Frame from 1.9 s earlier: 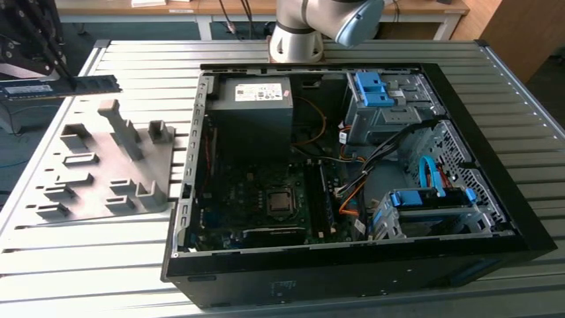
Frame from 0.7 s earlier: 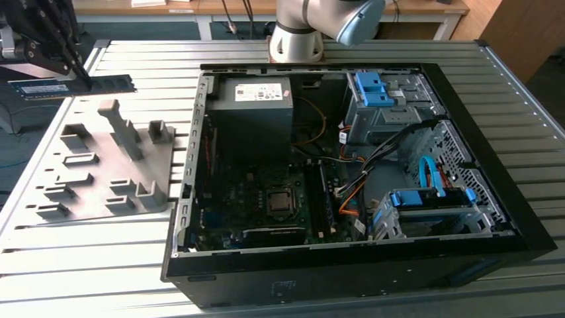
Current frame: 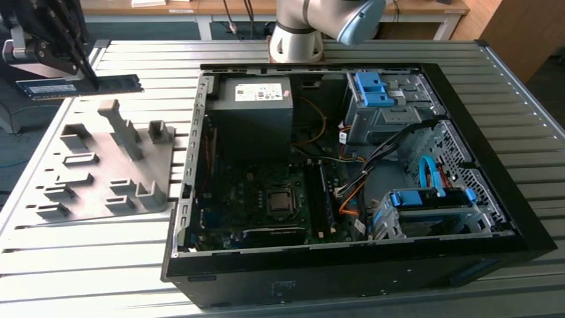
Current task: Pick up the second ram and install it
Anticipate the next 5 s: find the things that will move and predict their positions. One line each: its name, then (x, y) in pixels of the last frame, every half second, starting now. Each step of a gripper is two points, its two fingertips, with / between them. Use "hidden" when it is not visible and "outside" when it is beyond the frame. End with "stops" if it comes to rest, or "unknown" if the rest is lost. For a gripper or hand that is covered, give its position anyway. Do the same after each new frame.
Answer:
blue RAM stick: (80, 87) (86, 87) (93, 86) (100, 86) (106, 86) (113, 86) (119, 85) (126, 85) (132, 85) (140, 85) (146, 85)
gripper: (103, 84)/(102, 86) (109, 84)/(108, 86) (115, 84)/(114, 86) (122, 84)/(121, 86) (128, 84)/(127, 86) (134, 84)/(133, 86) (140, 84)/(140, 86) (147, 84)/(147, 86) (153, 84)/(153, 86) (159, 84)/(159, 86) (166, 84)/(165, 86)

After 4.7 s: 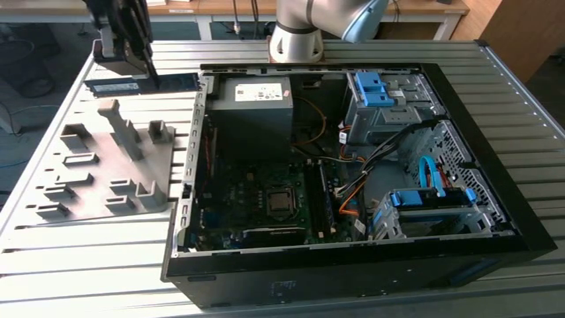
blue RAM stick: (143, 85) (149, 85) (155, 85) (163, 85) (170, 85) (178, 84) (186, 84) (196, 84) (205, 84) (214, 84) (223, 84)
gripper: (162, 84)/(161, 86) (168, 84)/(167, 86) (174, 84)/(174, 87) (182, 84)/(181, 87) (190, 84)/(189, 87) (197, 85)/(197, 87) (204, 85)/(204, 87) (213, 85)/(213, 87) (222, 85)/(222, 87) (231, 85)/(231, 87) (241, 85)/(241, 87)

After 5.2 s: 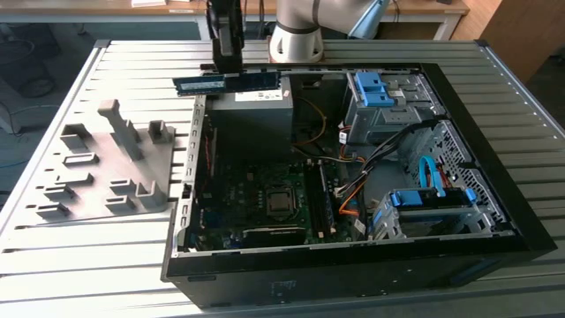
blue RAM stick: (227, 84) (235, 83) (243, 83) (251, 83) (258, 83) (264, 83) (270, 83) (276, 83) (283, 83) (289, 83) (295, 83)
gripper: (244, 85)/(244, 88) (252, 85)/(253, 88) (260, 86)/(260, 88) (267, 86)/(268, 88) (274, 86)/(274, 88) (280, 86)/(281, 88) (287, 86)/(287, 88) (293, 86)/(293, 88) (299, 86)/(299, 89) (304, 86)/(305, 89) (310, 86)/(311, 89)

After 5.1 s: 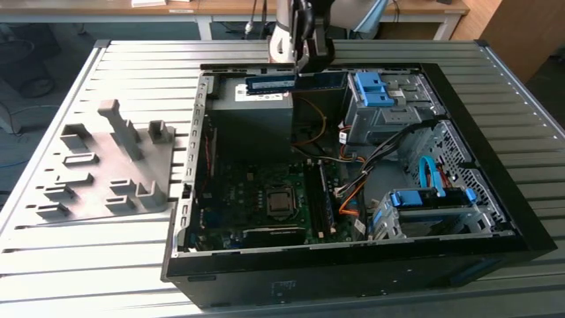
blue RAM stick: (297, 83) (302, 83) (308, 83) (314, 83) (321, 83) (326, 83) (328, 83) (329, 86) (328, 94) (328, 103) (328, 114)
gripper: (311, 87)/(312, 89) (316, 87)/(317, 89) (322, 87)/(323, 89) (329, 87)/(329, 89) (334, 87)/(335, 89) (340, 87)/(340, 89) (342, 87)/(343, 90) (343, 90)/(343, 92) (342, 99)/(343, 101) (342, 106)/(343, 108) (343, 119)/(344, 121)

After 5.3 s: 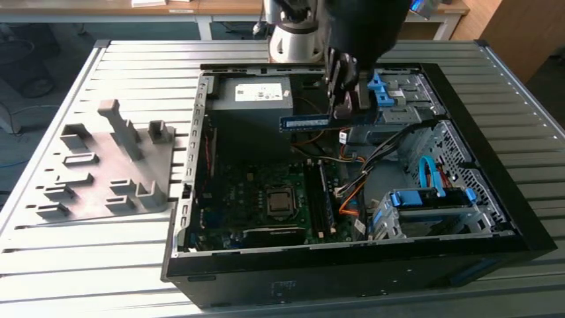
blue RAM stick: (328, 121) (328, 129) (328, 136) (325, 142) (321, 148) (315, 153) (313, 157) (313, 161) stops
gripper: (343, 126)/(344, 128) (342, 134)/(343, 137) (341, 141)/(342, 143) (340, 148)/(341, 150) (334, 152)/(335, 155) (327, 156)/(328, 159) (325, 160)/(326, 162) (324, 163)/(325, 166) stops

